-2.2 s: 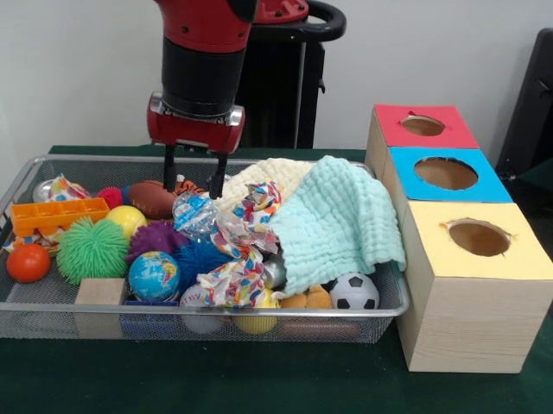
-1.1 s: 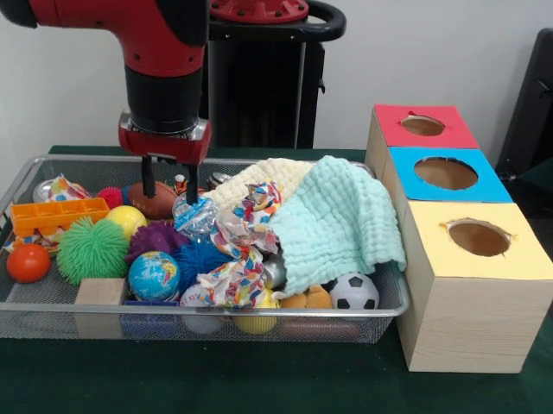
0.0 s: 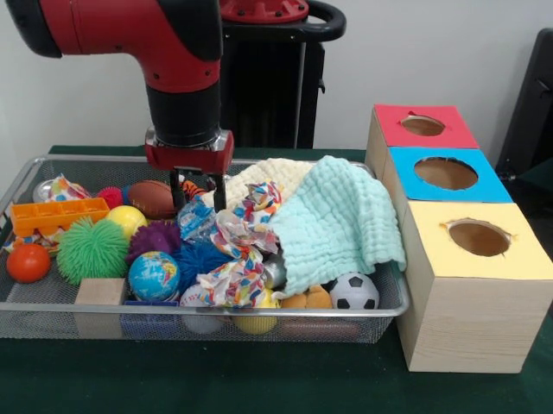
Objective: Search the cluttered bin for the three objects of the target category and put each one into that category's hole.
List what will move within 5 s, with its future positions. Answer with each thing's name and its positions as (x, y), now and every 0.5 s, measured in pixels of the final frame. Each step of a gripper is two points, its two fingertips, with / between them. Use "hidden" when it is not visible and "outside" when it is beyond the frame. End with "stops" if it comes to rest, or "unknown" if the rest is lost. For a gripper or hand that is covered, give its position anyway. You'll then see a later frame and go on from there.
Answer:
crushed clear plastic bottle: (199, 221) (200, 234) (202, 236) (211, 235) (231, 232) (257, 225) (248, 200) (242, 170) (249, 151) (289, 131) (358, 114)
large polka-dot crumpled paper: (240, 248) (242, 249) (245, 250) (247, 248) (250, 244) (253, 241) (254, 244) (246, 248) (241, 247) stops
gripper: (206, 199)/(176, 196) (212, 231)/(182, 230) (213, 250)/(182, 251) (215, 251)/(184, 252) (220, 250)/(212, 250) (253, 241)/(248, 241) (245, 226)/(239, 227) (223, 186)/(217, 186) (218, 163)/(211, 163) (239, 143)/(232, 143) (311, 121)/(304, 121)

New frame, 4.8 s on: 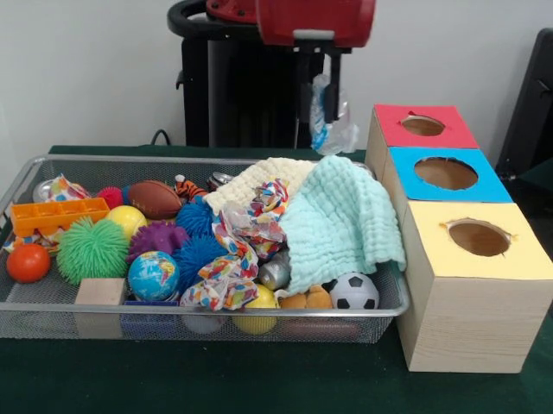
crushed clear plastic bottle: (332, 118) (398, 109) (433, 116) (448, 143) (443, 164) hidden hidden hidden hidden hidden hidden
gripper: (314, 121)/(306, 120) (386, 112)/(379, 112) (426, 123)/(419, 122) (437, 153)/(431, 153) (445, 168)/(414, 165) (431, 173)/(398, 169) (402, 164)/(368, 158) (318, 161)/(285, 153) (227, 194)/(199, 183) (179, 198)/(155, 186) (186, 179)/(165, 167)

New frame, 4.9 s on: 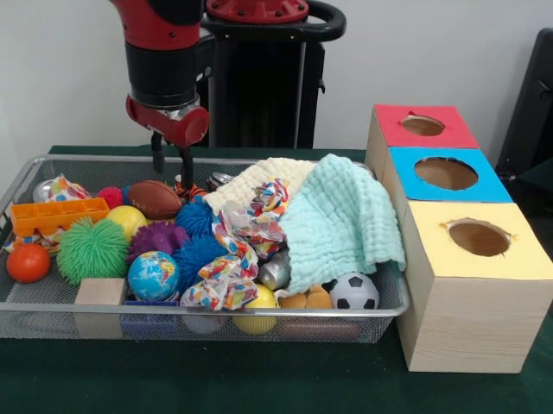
long orange building block: (59, 215) (59, 215) (58, 215) (56, 215) (44, 221) (38, 228) stops
brown toy football: (154, 199) (154, 199) (153, 200) (146, 200) (117, 205) (112, 210) (114, 212) stops
yellow tennis ball: (125, 225) (125, 225) (124, 225) (116, 227) (90, 237) (82, 240) stops
green spiky ball: (92, 251) (92, 251) (92, 251) (89, 254) (75, 267) (71, 272) stops
small striped tiger toy: (190, 190) (190, 190) (188, 195) (178, 201) (152, 210) (149, 217) stops
gripper: (180, 182)/(159, 170) (206, 176)/(186, 165) (203, 198)/(183, 189) (203, 205)/(183, 198) (173, 205)/(151, 198) (112, 218)/(85, 209) (53, 220)/(23, 208) (4, 224)/outside (18, 231)/outside (45, 215)/(22, 202) (76, 218)/(53, 206)

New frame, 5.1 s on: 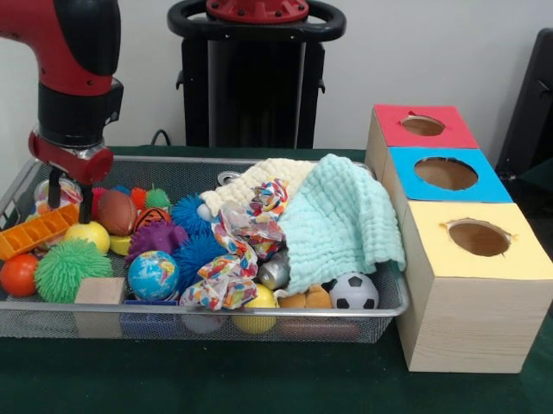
long orange building block: (36, 230) (36, 232) (35, 232) (34, 235) (25, 250) (30, 255) (33, 254) (60, 241) (92, 230) (114, 218) (126, 211)
brown toy football: (117, 212) (117, 212) (117, 212) (117, 212) (120, 210) (118, 212) (118, 212) (126, 210) (150, 201) (164, 182) (179, 176)
yellow tennis ball: (86, 241) (77, 247) (73, 248) (72, 250) (83, 232) (89, 241) (91, 241) (103, 242) (129, 238) (149, 228) (161, 220)
green spiky ball: (73, 272) (71, 274) (71, 274) (71, 274) (72, 274) (73, 273) (73, 273) (76, 272) (85, 270) (94, 269) (91, 270)
small striped tiger toy: (151, 220) (151, 220) (151, 220) (151, 220) (154, 220) (153, 220) (153, 220) (158, 219) (174, 213) (183, 199) (194, 194)
gripper: (76, 218)/(53, 206) (58, 228)/(34, 216) (49, 235)/(26, 222) (47, 238)/(25, 225) (44, 259)/(22, 246) (46, 261)/(29, 252) (46, 259)/(31, 249) (68, 248)/(57, 239) (98, 241)/(88, 233) (121, 228)/(111, 220) (133, 218)/(124, 211)

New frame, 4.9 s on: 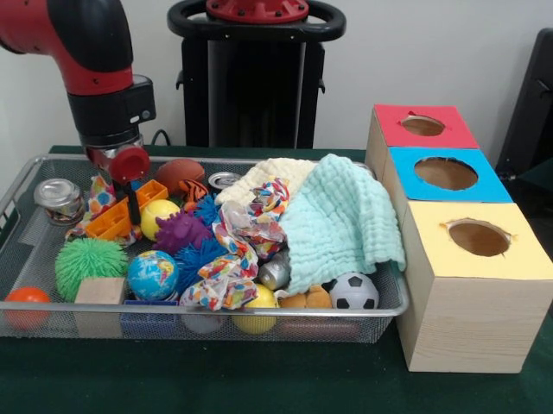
long orange building block: (126, 211) (127, 209) (135, 197) (149, 180) (150, 174) (162, 166) (204, 155) (273, 160) (319, 182) (327, 190) (324, 195)
mint green cloth: (340, 223) (340, 223) (340, 223) (340, 223) (340, 223) (340, 223) (340, 223) (340, 223) (337, 230) (334, 231) (331, 233)
brown toy football: (179, 176) (181, 176) (188, 170) (192, 168) (190, 169) (189, 171) (188, 171) (188, 171) (188, 177) stops
yellow tennis ball: (161, 220) (162, 219) (163, 217) (163, 212) (138, 210) (130, 215) stops
small striped tiger toy: (194, 194) (195, 193) (192, 194) (186, 196) (181, 201) stops
gripper: (133, 219)/(123, 211) (135, 217)/(125, 209) (139, 204)/(129, 197) (157, 183)/(143, 177) (158, 177)/(142, 173) (169, 171)/(152, 168) (215, 157)/(198, 155) (281, 161)/(263, 159) (346, 179)/(328, 178) (338, 192)/(321, 190) (333, 196)/(315, 194)

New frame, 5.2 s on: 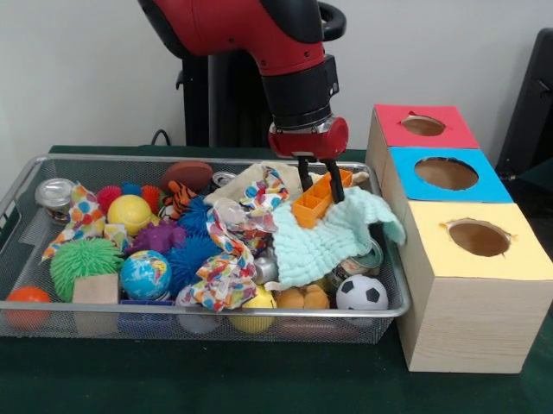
long orange building block: (321, 198) (304, 201) (271, 210) (239, 210) (207, 212) (177, 219) (147, 227) (143, 228) (133, 231) (118, 232) (115, 230)
mint green cloth: (330, 235) (323, 238) (307, 245) (285, 248) (258, 237) (236, 232) (221, 241) (219, 239) (217, 234) (210, 233) (208, 233)
cream cloth: (269, 185) (257, 186) (237, 188) (224, 191) (202, 193) (195, 194) (207, 193) (207, 193) (208, 192) (203, 192) (203, 192)
large polka-dot crumpled paper: (235, 242) (220, 247) (195, 255) (173, 270) (160, 286) (153, 303) (145, 321) stops
brown toy football: (187, 178) (180, 176) (171, 172) (169, 173) hidden hidden hidden hidden (175, 170) stops
yellow tennis ball: (130, 216) (124, 216) (112, 216) (107, 216) (103, 216) (102, 215) (102, 215) (102, 215) (102, 215) hidden hidden
green spiky ball: (86, 270) (80, 268) (65, 263) (56, 260) (52, 259) (51, 258) stops
small striped tiger toy: (178, 201) (170, 199) (160, 196) (156, 195) (148, 194) (143, 196) hidden hidden hidden hidden hidden
globe ball: (145, 275) (134, 275) (111, 272) (90, 271) (89, 271) (87, 271) (82, 269) stops
gripper: (330, 200)/(312, 199) (315, 204)/(295, 202) (282, 220)/(261, 217) (244, 227)/(222, 223) (209, 229)/(186, 224) (164, 245)/(141, 238) (150, 247)/(127, 240) (148, 248)/(125, 241) (136, 255)/(107, 244) (124, 253)/(95, 242) (123, 248)/(95, 235)

